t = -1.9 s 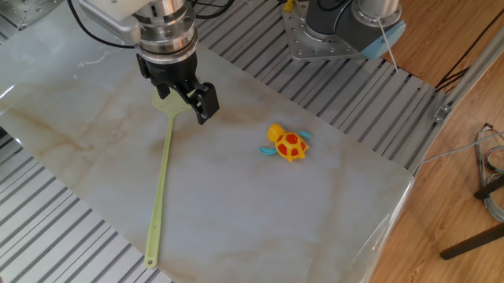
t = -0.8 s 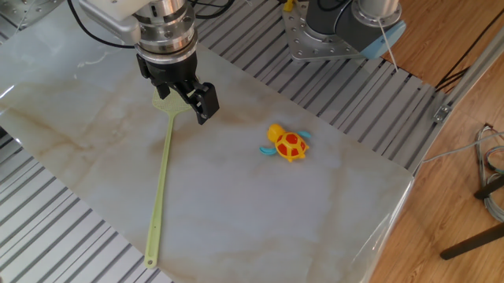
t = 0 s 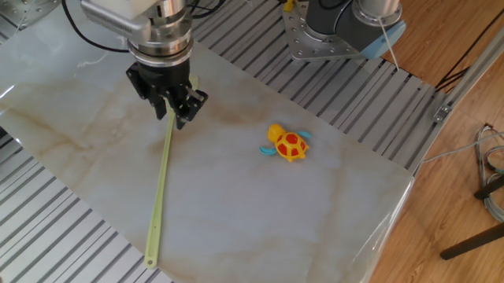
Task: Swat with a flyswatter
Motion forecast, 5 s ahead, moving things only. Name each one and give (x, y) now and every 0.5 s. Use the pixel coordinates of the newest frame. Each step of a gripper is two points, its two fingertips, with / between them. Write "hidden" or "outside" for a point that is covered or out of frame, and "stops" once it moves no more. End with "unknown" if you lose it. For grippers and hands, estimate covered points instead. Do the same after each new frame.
gripper: (174, 122)/(166, 118) (176, 129)/(164, 125) (179, 136)/(157, 129) (177, 151)/(152, 145) (175, 157)/(148, 151) (170, 171)/(142, 167) (172, 179)/(142, 175) (165, 196)/(136, 193) (161, 197)/(132, 195) (163, 202)/(135, 200) (167, 206)/(139, 204)

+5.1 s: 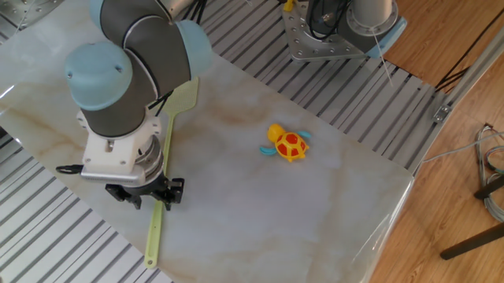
light green flyswatter: (165, 167) (165, 167) (165, 167) (168, 168) (170, 157) (176, 149) (182, 143) (184, 143) (178, 152) (171, 166) (164, 175)
gripper: (168, 207)/(141, 205) (170, 212)/(144, 210) (167, 217)/(150, 215) (156, 217)/(156, 217) (156, 205)/(155, 205) (161, 191)/(161, 191) (167, 181)/(167, 181) (169, 180)/(169, 180) (166, 192)/(165, 192) (160, 212)/(159, 212) (155, 224)/(154, 224)

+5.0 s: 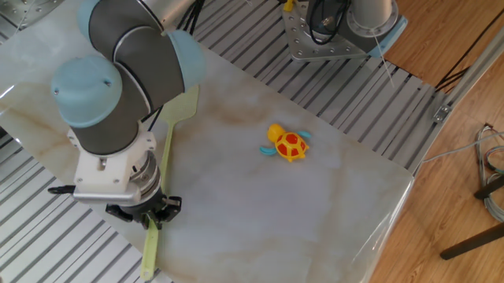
light green flyswatter: (164, 175) (162, 178) (162, 181) (162, 181) (161, 181) (162, 181) (163, 181) (169, 175) (163, 173) (160, 187) (165, 172)
gripper: (154, 225)/(154, 224) (153, 230)/(153, 230) (156, 233)/(149, 233) (162, 232)/(141, 231) (162, 232)/(140, 231) (164, 236)/(142, 235) (156, 241)/(155, 241) (157, 233)/(156, 233) (153, 228)/(152, 228) (151, 251)/(150, 251) (154, 232)/(154, 232)

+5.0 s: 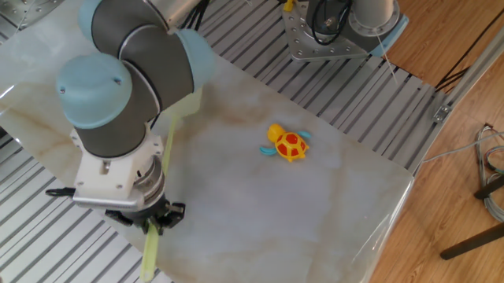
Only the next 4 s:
light green flyswatter: (165, 172) (159, 175) (157, 188) (157, 158) (156, 156) (153, 178) (159, 174) (171, 170) (173, 170)
gripper: (154, 233)/(153, 233) (154, 224)/(154, 224) (151, 243)/(151, 243) (151, 211)/(151, 211) (147, 215)/(147, 215) (143, 237)/(142, 237) (153, 227)/(152, 227) (179, 218)/(148, 216) (167, 208)/(151, 207)

